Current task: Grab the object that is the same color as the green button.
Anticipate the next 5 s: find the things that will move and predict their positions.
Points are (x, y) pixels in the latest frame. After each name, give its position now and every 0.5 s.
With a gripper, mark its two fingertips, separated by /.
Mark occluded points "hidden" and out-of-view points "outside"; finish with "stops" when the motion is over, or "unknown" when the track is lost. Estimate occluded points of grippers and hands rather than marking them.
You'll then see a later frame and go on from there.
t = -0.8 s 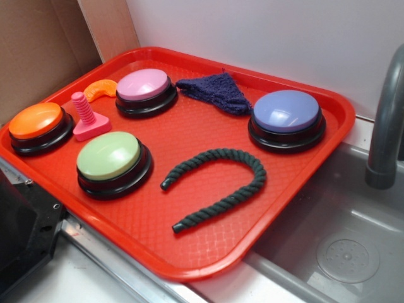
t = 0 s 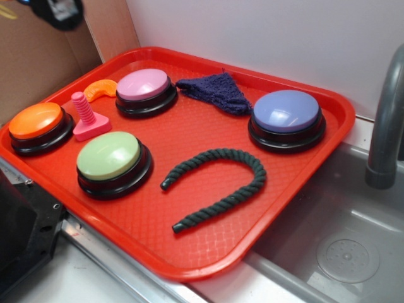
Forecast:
black robot gripper: (68, 29)/(45, 8) (120, 89)/(98, 62) (136, 152)/(117, 119) (151, 166)/(129, 136) (162, 173)/(139, 144) (165, 175)/(143, 146) (165, 174)/(142, 145) (167, 157)/(143, 129) (170, 131)/(146, 106) (204, 159)/(183, 128) (216, 185)/(199, 155)

